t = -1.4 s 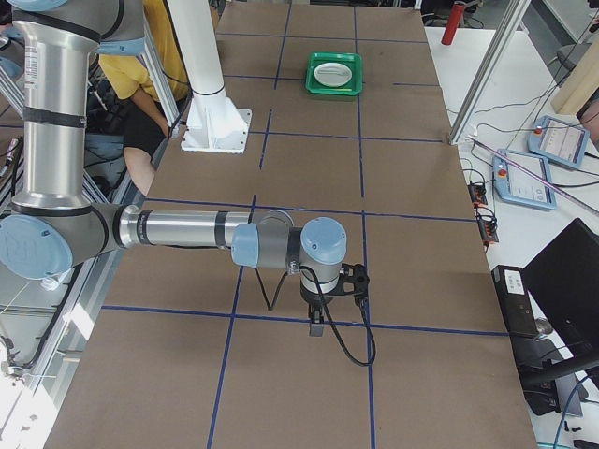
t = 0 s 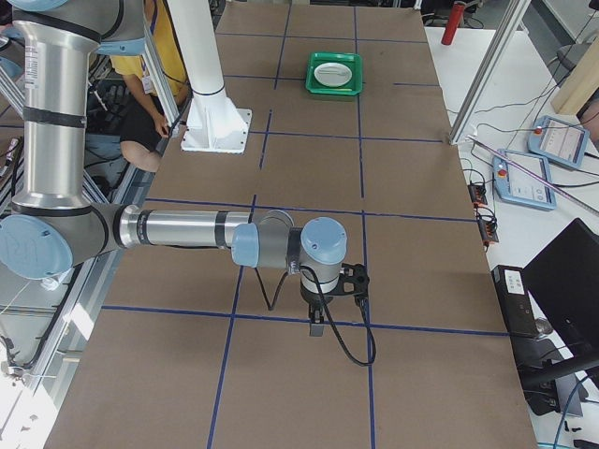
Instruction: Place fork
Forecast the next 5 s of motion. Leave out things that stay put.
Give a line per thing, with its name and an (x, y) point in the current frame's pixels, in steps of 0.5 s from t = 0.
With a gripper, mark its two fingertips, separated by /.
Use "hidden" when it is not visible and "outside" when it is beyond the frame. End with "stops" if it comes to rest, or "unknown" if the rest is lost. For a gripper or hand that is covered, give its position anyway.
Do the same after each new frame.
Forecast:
pale plastic fork: (333, 73) (333, 73) (333, 73) (333, 73) (333, 73) (333, 73) (334, 72) (338, 60) stops
right gripper: outside outside outside (336, 72)/(336, 68) (335, 74)/(335, 71) (335, 74)/(335, 72) (335, 73)/(335, 71) (340, 61)/(340, 59) (343, 56)/(343, 54) (344, 56)/(344, 54) (350, 46)/(350, 44)

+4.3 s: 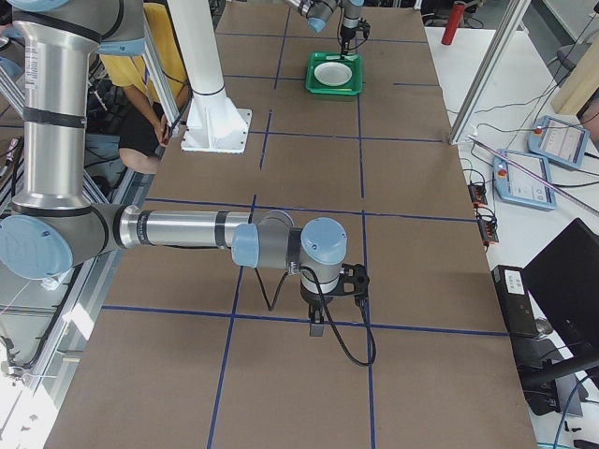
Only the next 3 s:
right gripper: (343, 59)/(343, 57) (348, 49)/(348, 47) (353, 40)/(353, 36) outside outside outside outside

